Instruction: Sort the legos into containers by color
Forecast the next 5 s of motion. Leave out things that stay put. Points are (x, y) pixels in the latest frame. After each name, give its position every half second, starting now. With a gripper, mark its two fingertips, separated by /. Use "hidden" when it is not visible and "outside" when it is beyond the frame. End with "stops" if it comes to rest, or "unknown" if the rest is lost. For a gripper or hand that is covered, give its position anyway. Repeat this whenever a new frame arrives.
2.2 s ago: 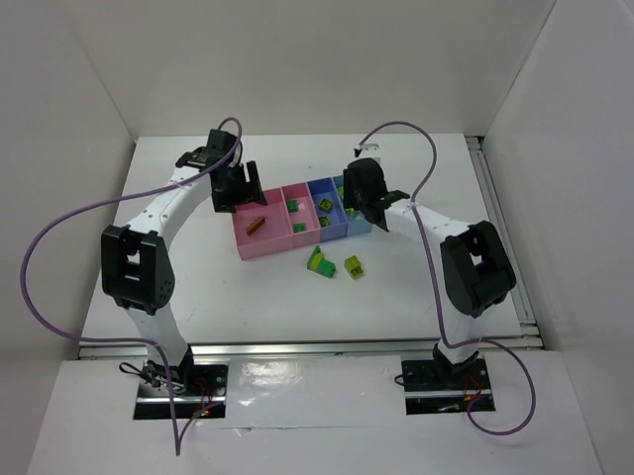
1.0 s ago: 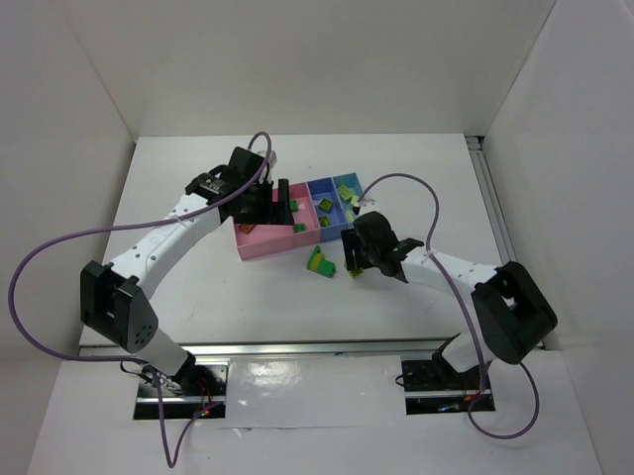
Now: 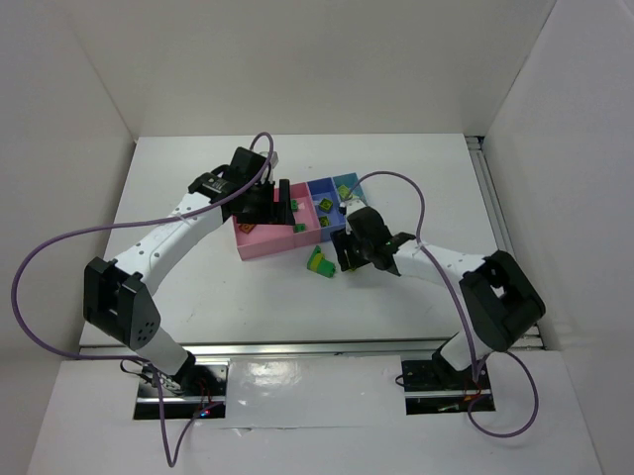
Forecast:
lime square brick: hidden hidden (340, 246) (332, 261) (331, 259) (332, 257) (323, 252) (304, 224) (303, 210) (318, 195) (319, 197)
lime square brick: (352, 266) (350, 256) (346, 242) (339, 261) (338, 259) (340, 252) (346, 215) (332, 213) (328, 218) stops
robot's left gripper: (262, 221)/(290, 222) (263, 222)/(291, 223) (297, 244)/(314, 252) (322, 254)/(328, 265) (326, 259)/(327, 263) (325, 254)/(326, 258) (313, 246)/(317, 249) (289, 221)/(295, 220) (291, 210)/(297, 209) (312, 194)/(319, 194) (306, 190)/(332, 189)
robot's right gripper: (339, 260)/(359, 252) (343, 258)/(353, 253) (339, 245)/(346, 240) (332, 261)/(334, 255) (330, 258)/(331, 253) (333, 251)/(335, 246) (343, 220)/(351, 217) (325, 208)/(335, 207) (330, 199)/(350, 198) (372, 208)/(394, 210) (365, 229)/(387, 230)

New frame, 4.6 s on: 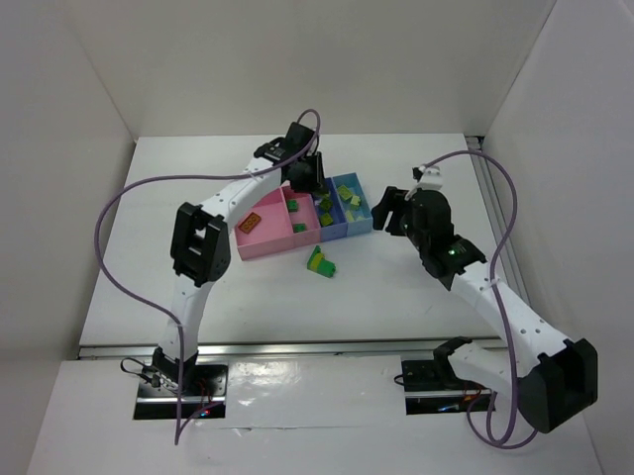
long green brick: (313, 257) (313, 257) (313, 257) (313, 256) (316, 245) (320, 241) (321, 242) (321, 242) (321, 242) (315, 236) (310, 227)
lime rounded brick: (318, 262) (318, 262) (318, 262) (318, 261) (321, 250) (325, 246) (325, 247) (325, 247) (325, 247) (320, 242) (315, 233)
small green brick: (324, 267) (324, 267) hidden hidden (327, 256) (330, 253) (330, 254) (330, 254) (330, 255) (325, 250) (320, 241)
robot's left gripper: (312, 192)/(323, 191) (304, 188)/(331, 188) (256, 214)/(282, 214) (246, 220)/(272, 219) (266, 231)/(291, 231) (296, 244)/(309, 242) (307, 250)/(319, 247) (316, 246)/(321, 244) (321, 247)/(322, 247) (312, 239)/(312, 238) (307, 233)/(307, 232)
robot's right gripper: (373, 209)/(396, 212) (356, 235)/(378, 235) (327, 275)/(347, 261) (325, 272)/(333, 264) (328, 262)/(337, 254) (331, 263)/(340, 254) stops

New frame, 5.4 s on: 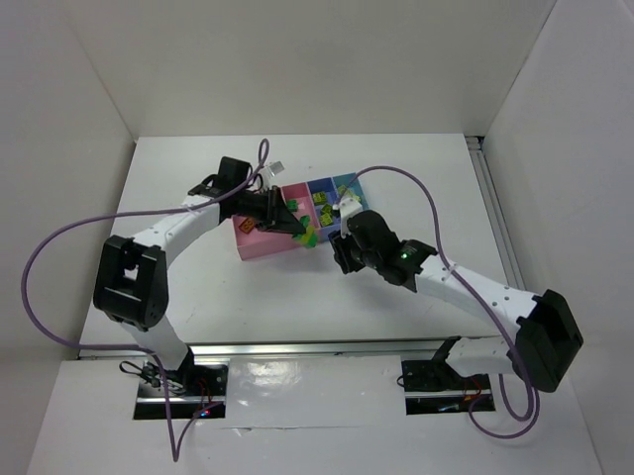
long green brick: (301, 227) (251, 214) (250, 217) (271, 226) (279, 227) (282, 228) (286, 223) (293, 207) (305, 212) (304, 214) hidden
lime rounded brick: (307, 233) (259, 220) (258, 223) (277, 232) (285, 235) (290, 238) (310, 250) (333, 248) stops
small green brick: (312, 239) (264, 226) (263, 228) (283, 239) (290, 241) (292, 242) hidden hidden hidden hidden hidden
robot's left gripper: (297, 231)/(298, 231) (248, 220)/(249, 219) (247, 222)/(248, 222) (269, 233)/(270, 232) (278, 232)/(278, 232) (280, 234)/(281, 233) (281, 232)/(282, 232) (290, 212)/(291, 212) (294, 209)/(314, 207) (303, 235)/(317, 230) (328, 245)/(336, 241)
robot's right gripper: (336, 257)/(347, 251) (298, 222)/(308, 217) (298, 217)/(314, 207) (292, 241)/(305, 221) (289, 253)/(301, 233) (288, 252)/(294, 242) (308, 265)/(314, 256) (336, 258)/(346, 250) stops

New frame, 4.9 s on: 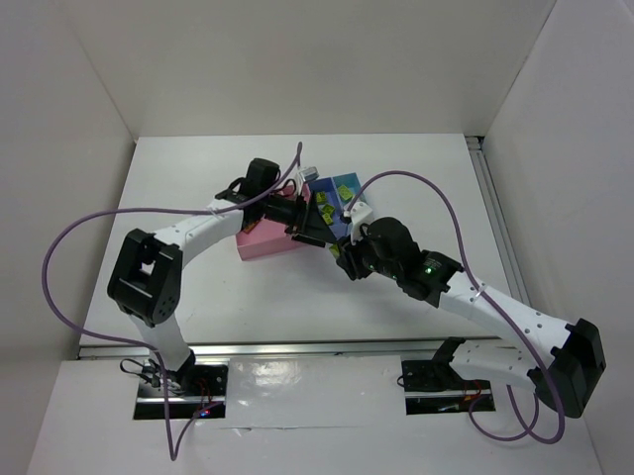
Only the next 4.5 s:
lime rounded brick: (336, 249) (336, 251) (335, 248) (332, 231) (326, 206) (322, 205) hidden hidden (321, 208) (321, 208)
small green brick: hidden hidden hidden (342, 256) (343, 254) (342, 253) (312, 237) (301, 215) (302, 210) (302, 210)
robot's left gripper: (325, 245)/(334, 241) (336, 247)/(343, 244) (340, 245)/(340, 245) (332, 229)/(332, 229) (325, 197)/(325, 197) (313, 198)/(330, 195) (238, 170)/(259, 163) (216, 194)/(237, 185) (216, 198)/(239, 189) unknown
robot's right gripper: (338, 260)/(347, 253) (337, 262)/(346, 254) (338, 262)/(347, 254) (339, 260)/(349, 253) (342, 257)/(352, 250) (343, 256)/(353, 249) (309, 240)/(319, 233) (293, 217)/(316, 206) (362, 209)/(397, 213) unknown

